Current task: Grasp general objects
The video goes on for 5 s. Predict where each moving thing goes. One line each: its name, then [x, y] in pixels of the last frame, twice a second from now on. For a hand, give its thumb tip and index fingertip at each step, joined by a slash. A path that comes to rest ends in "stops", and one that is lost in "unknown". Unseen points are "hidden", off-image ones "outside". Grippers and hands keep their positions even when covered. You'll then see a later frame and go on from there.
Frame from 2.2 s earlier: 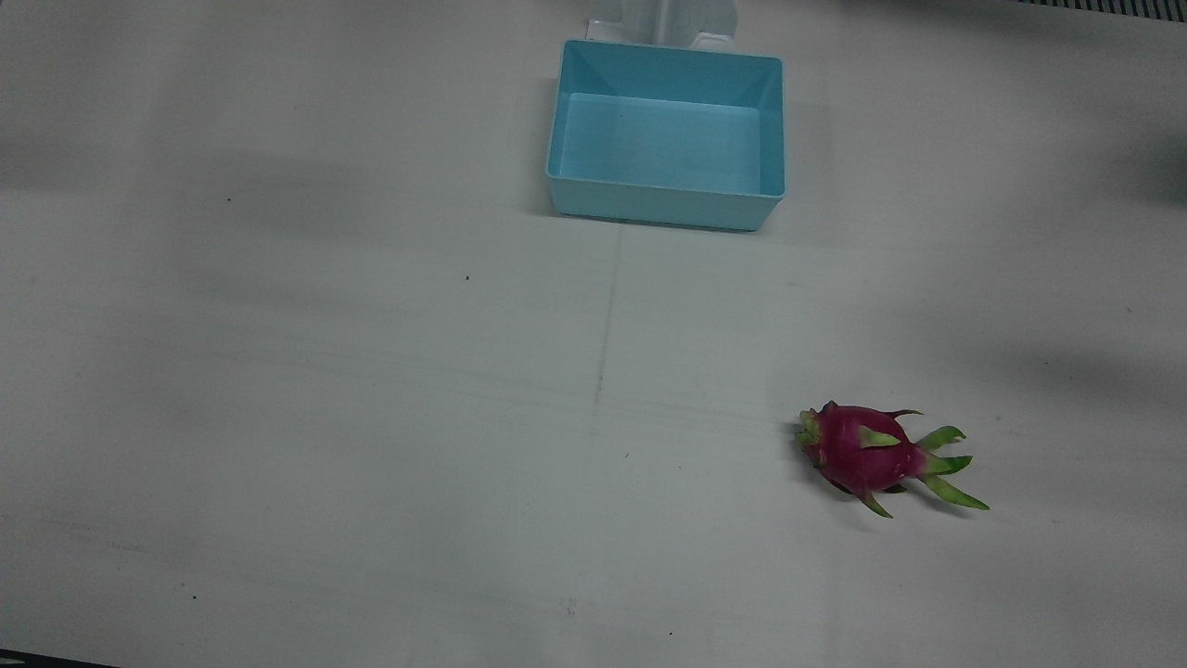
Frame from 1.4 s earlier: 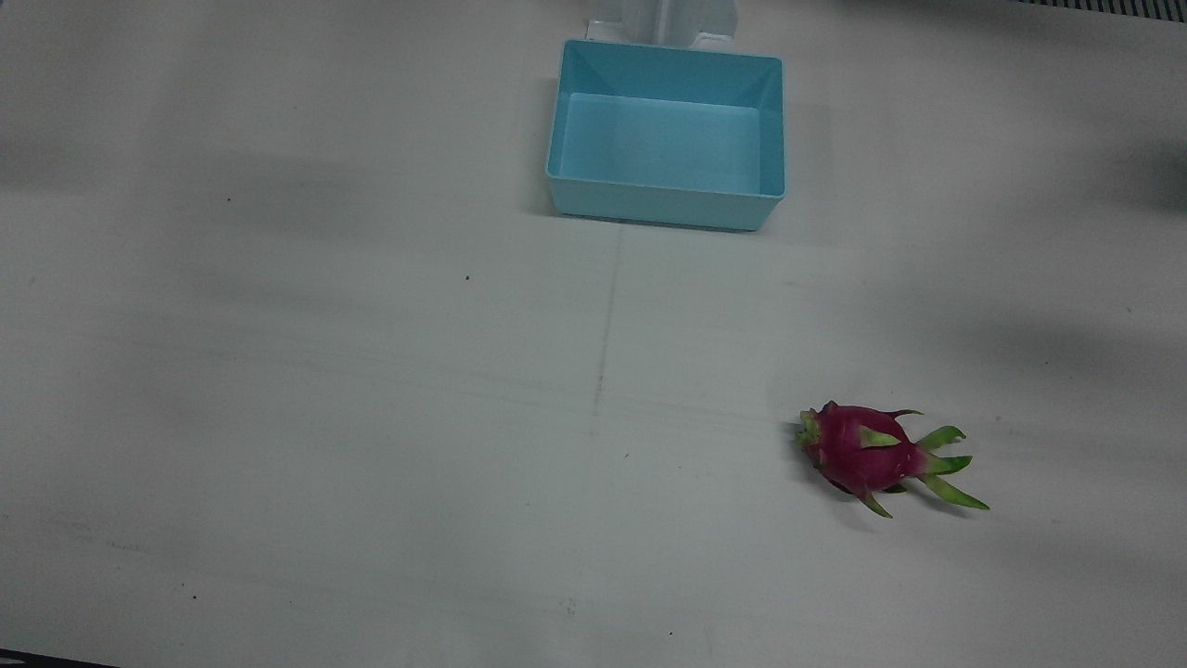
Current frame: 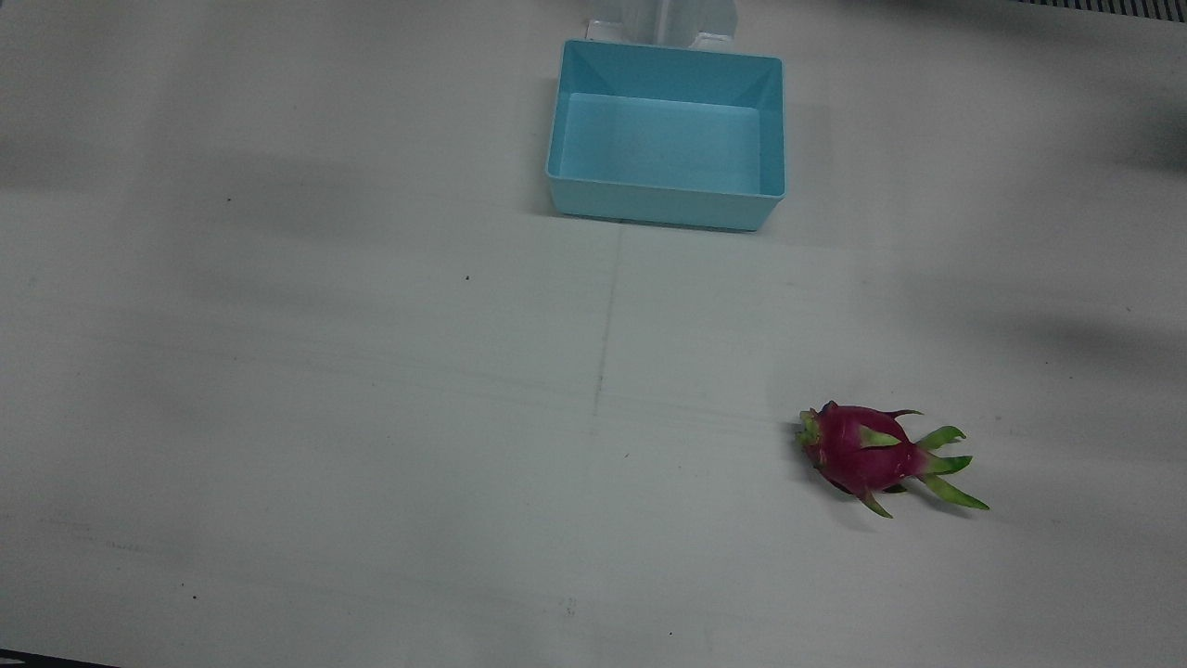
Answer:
white five-fingered robot hand: outside outside outside outside outside outside [1055, 281]/[1041, 493] [948, 301]/[938, 495] [882, 319]/[880, 504] [835, 335]/[841, 515] [835, 349]/[846, 526]

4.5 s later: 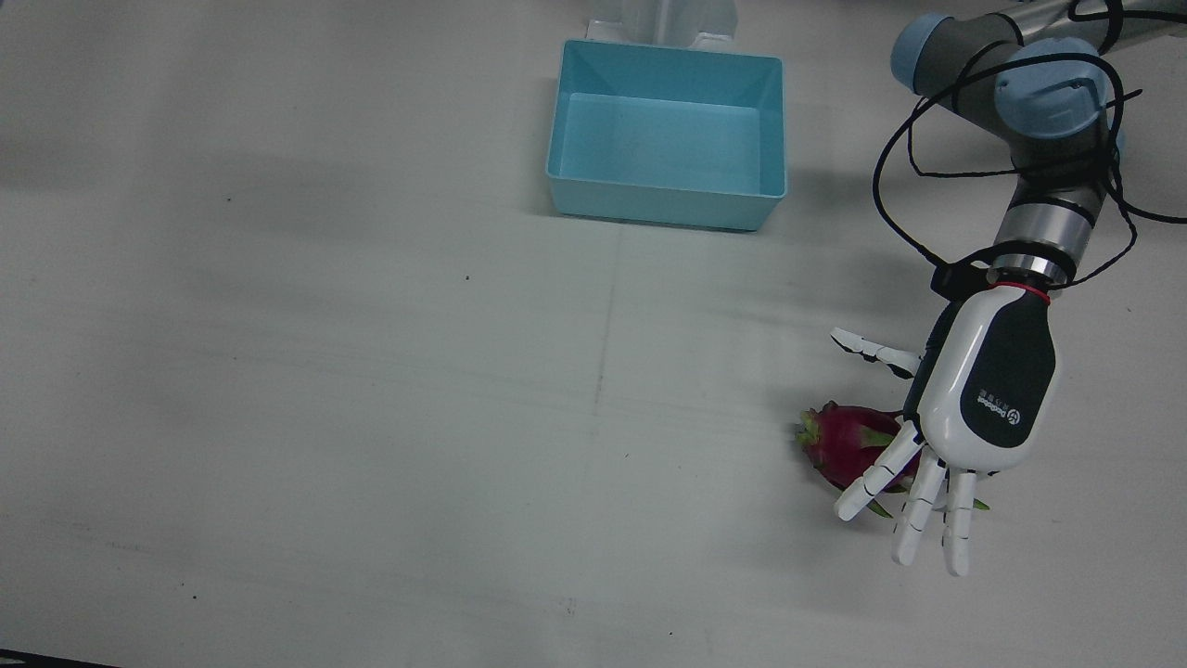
white five-fingered robot hand: [835, 334]/[840, 514] [835, 348]/[846, 525] [835, 362]/[852, 535] [829, 363]/[847, 531] [825, 365]/[838, 521] [823, 371]/[829, 512] [824, 372]/[834, 522] [824, 372]/[837, 530] [819, 367]/[828, 522] [819, 374]/[833, 496] [821, 386]/[850, 470]

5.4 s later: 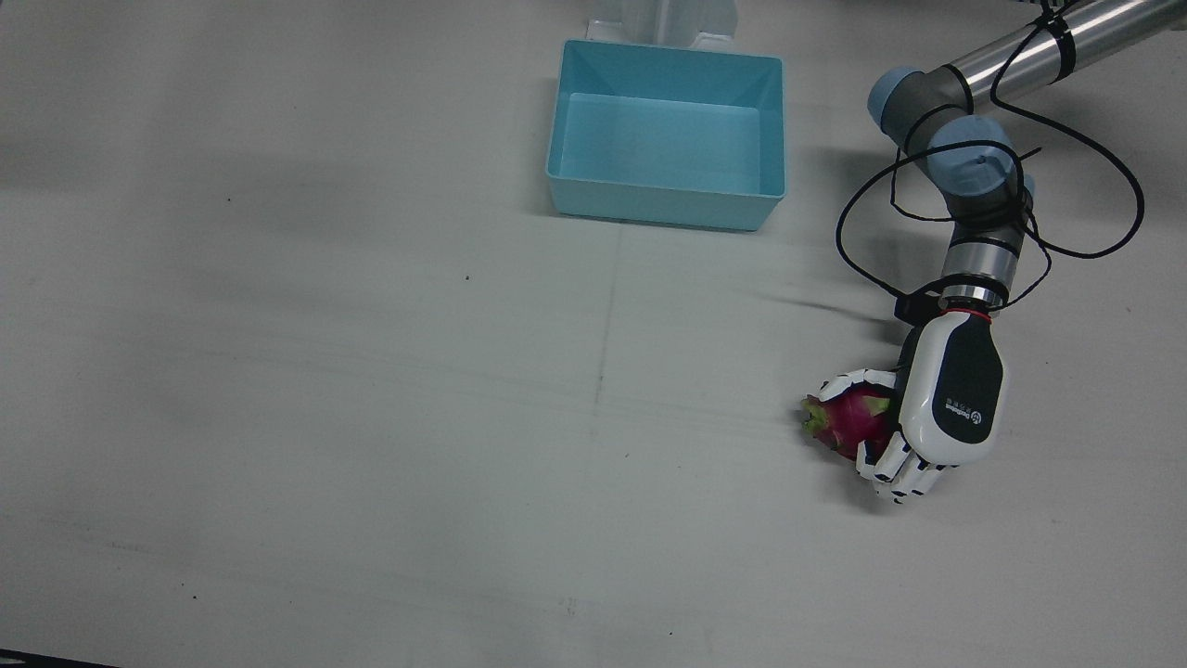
pink dragon fruit: [879, 425] [882, 413] [876, 404] [867, 395] [858, 387] [858, 386] [859, 386] [859, 385] [859, 382] [856, 382] [846, 388]
white five-fingered robot hand: [822, 395]/[862, 451] [850, 410]/[865, 443] [864, 396]/[884, 428] [873, 372]/[908, 409] [882, 349]/[931, 390] [821, 248]/[817, 360] [819, 257]/[805, 389] [834, 283]/[822, 418] [862, 264]/[845, 374] [867, 258]/[843, 352] [823, 282]/[784, 382]

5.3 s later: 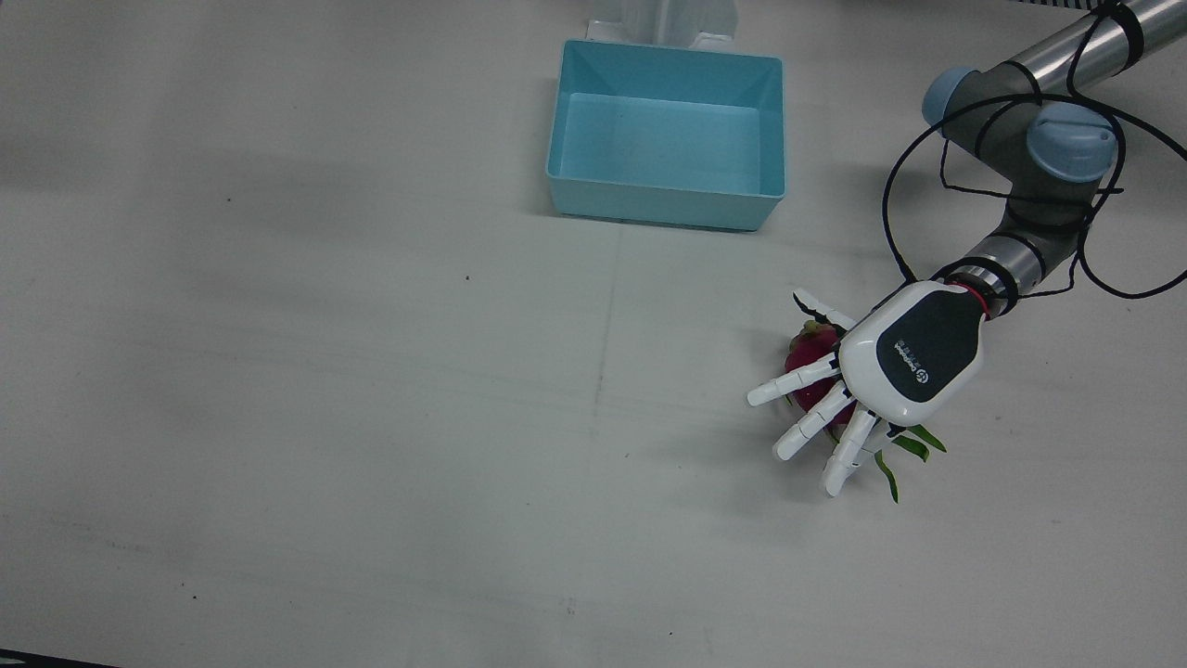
pink dragon fruit: [840, 392] [851, 393] [861, 395] [869, 393] [874, 388] [880, 387] [885, 389] stops
white five-fingered robot hand: [798, 295]/[751, 399] [814, 300]/[772, 404] [830, 305]/[793, 409] [850, 304]/[816, 408] [874, 297]/[840, 400] [899, 287]/[869, 390] [926, 274]/[906, 377] [954, 260]/[942, 364] [917, 279]/[892, 383] [878, 298]/[837, 404] [876, 298]/[832, 402]

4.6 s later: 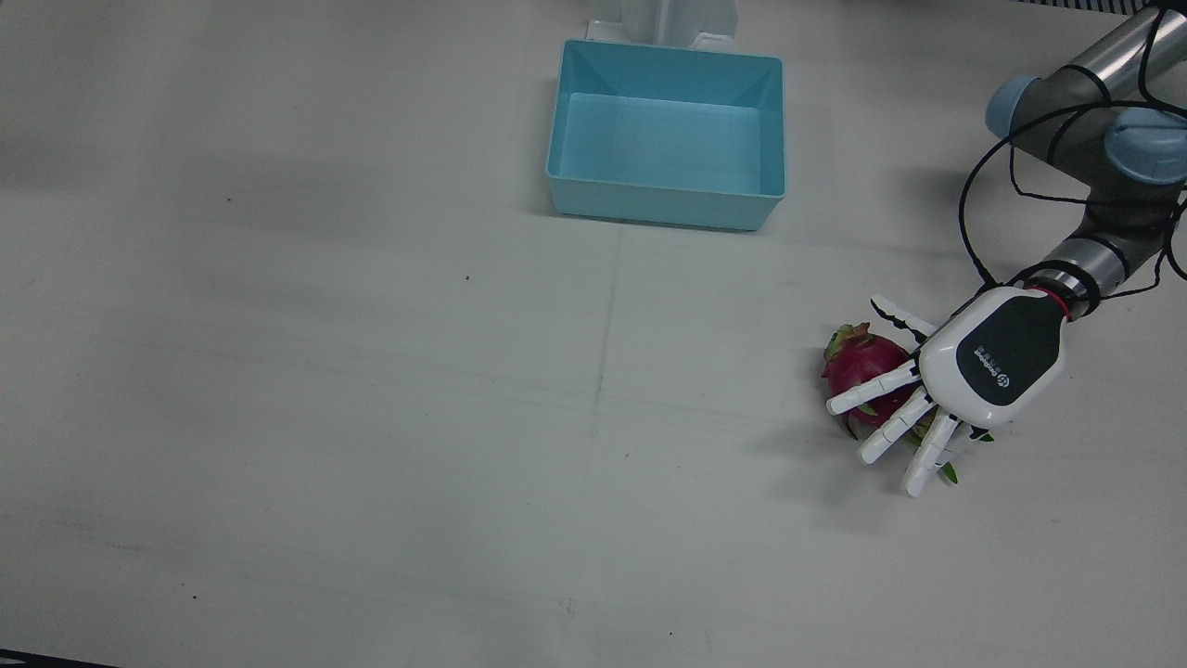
pink dragon fruit: [890, 392] [890, 392] [890, 392] [888, 390] [887, 389] [884, 388] [875, 380] [872, 374] [869, 367] [913, 363] [1003, 362]
white five-fingered robot hand: [874, 301]/[831, 406] [876, 298]/[833, 402] [879, 295]/[834, 397] [872, 294]/[826, 395] [864, 294]/[817, 392] [857, 293]/[808, 390] [846, 288]/[798, 388] [840, 296]/[807, 385] [834, 304]/[817, 382] [875, 302]/[867, 388] [961, 292]/[955, 403]

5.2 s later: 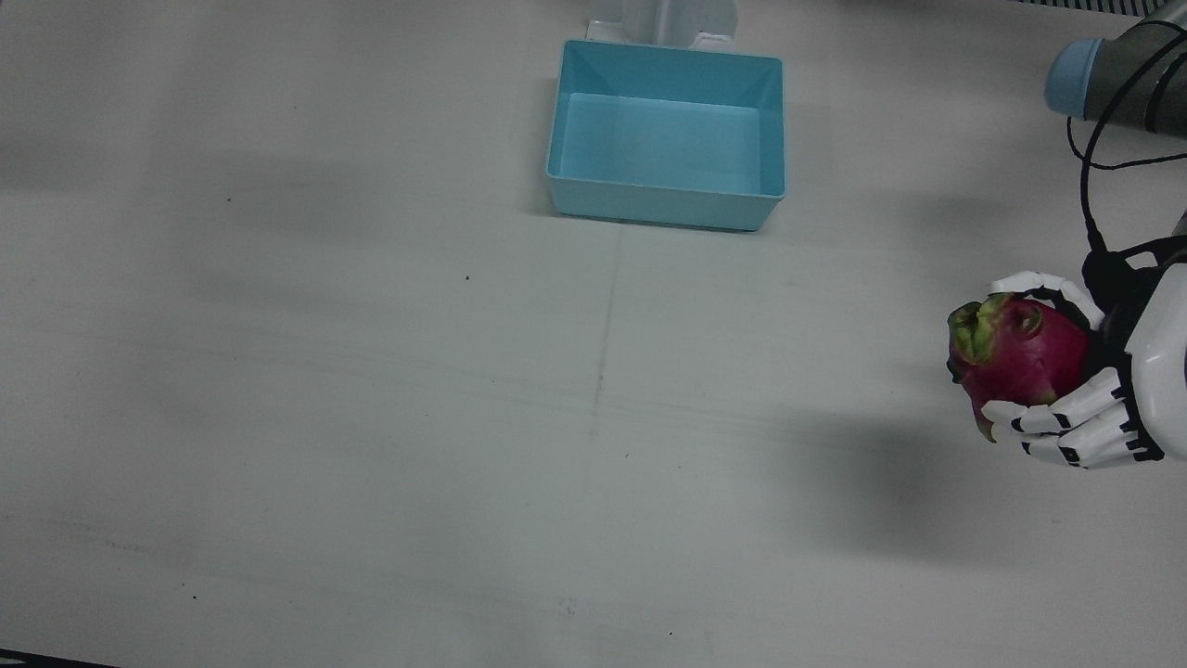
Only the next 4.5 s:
pink dragon fruit: [1035, 362] [1108, 382] [1182, 403] [1080, 288] [964, 163] [865, 60] [819, 31] [773, 1] [739, 0] [705, 0]
white five-fingered robot hand: [992, 288]/[987, 408] outside outside outside outside [912, 0]/[799, 73] [860, 0]/[750, 37] [809, 0]/[701, 2] [771, 0]/[664, 0] [736, 0]/[630, 0]

